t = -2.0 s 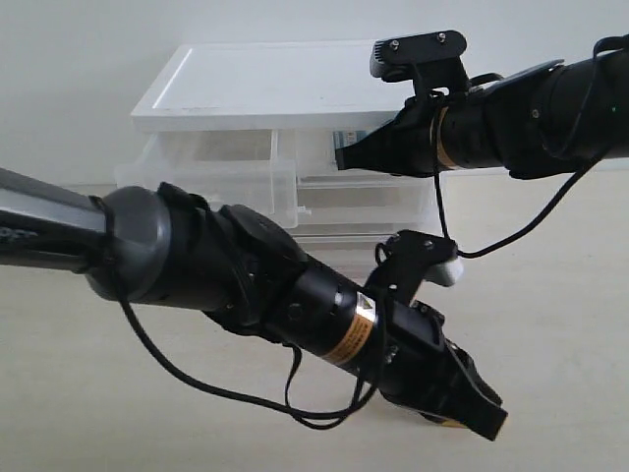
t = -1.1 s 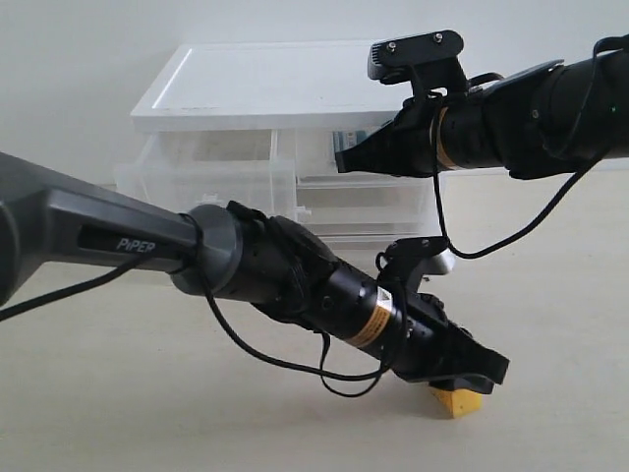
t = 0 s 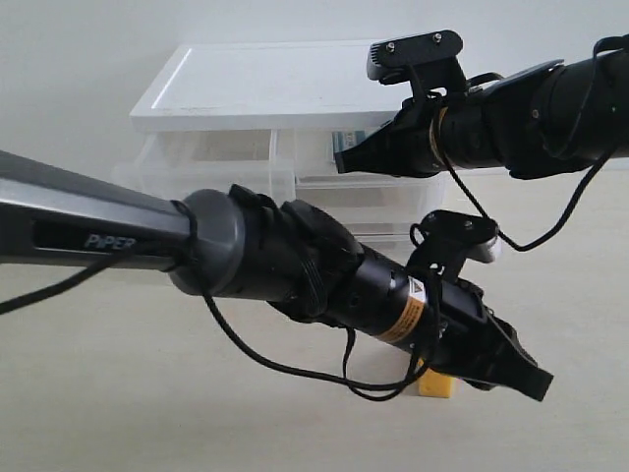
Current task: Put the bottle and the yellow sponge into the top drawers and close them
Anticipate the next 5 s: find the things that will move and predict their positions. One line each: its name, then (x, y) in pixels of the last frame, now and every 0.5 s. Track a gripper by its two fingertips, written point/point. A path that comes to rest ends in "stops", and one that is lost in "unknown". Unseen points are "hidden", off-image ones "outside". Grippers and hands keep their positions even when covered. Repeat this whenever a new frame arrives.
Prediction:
yellow sponge wedge: (435, 376) (423, 356) (410, 336) (407, 330) (407, 330) (407, 330) (407, 330) (407, 330) (405, 328) (395, 326) (391, 327)
small clear plastic drawer: (210, 177) (209, 177) (209, 177) (208, 177) (208, 177) (194, 179) stops
robot's left gripper: (510, 366)/(535, 379) (426, 353)/(445, 357) (437, 286)/(455, 314) (381, 294)/(401, 346) (415, 315)/(411, 377) (414, 293)/(415, 354) (417, 317)/(417, 400) (269, 162)/(303, 279) (118, 101)/(140, 142) (119, 118)/(134, 140) (67, 104)/(71, 111)
robot's right gripper: (370, 155)/(370, 155) (369, 156)/(369, 156) (368, 154)/(368, 154) (368, 154)/(368, 154) (367, 154)/(367, 154) (328, 163)/(328, 163) (366, 186)/(371, 184) (391, 325)/(436, 306) (404, 348)/(441, 319) (401, 344)/(426, 322) (384, 366)/(414, 320)

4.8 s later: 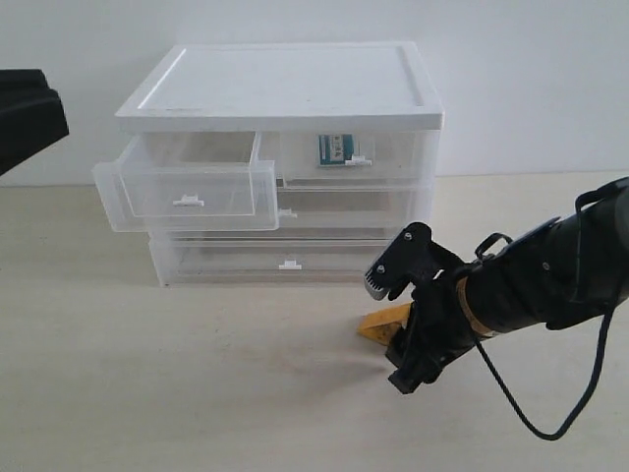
yellow sponge wedge: (392, 326) (390, 328) (293, 237) (171, 121) (169, 120) (193, 159) (208, 188) (207, 186) (210, 172) (216, 157) (219, 150)
small clear plastic drawer: (194, 179) (194, 179) (194, 179) (194, 179) (194, 180) (193, 183) (193, 184) (193, 184) (201, 171) (212, 156) (217, 150)
robot's left gripper: (66, 102)/(71, 109) (68, 104)/(72, 111) (50, 105)/(55, 111) outside outside outside outside outside stops
robot's right gripper: (390, 360)/(420, 318) (380, 353)/(410, 311) (303, 323)/(318, 299) (167, 134)/(189, 107) (172, 148)/(191, 124) (176, 160)/(197, 131) (161, 115)/(193, 91) (174, 215)/(174, 215) (237, 213)/(237, 213) (239, 158)/(239, 158) (238, 164)/(238, 164)

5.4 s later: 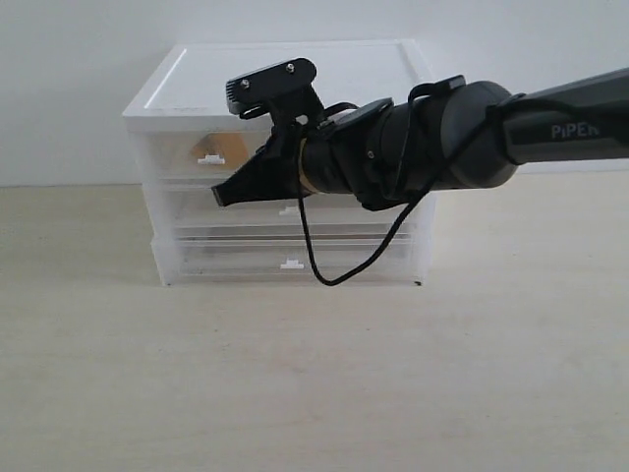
robot's right gripper: (261, 167)/(261, 167) (267, 249)/(267, 249) (310, 247)/(310, 247) (308, 249)/(308, 249) (275, 204)/(275, 204) (398, 113)/(398, 113) outside outside stops

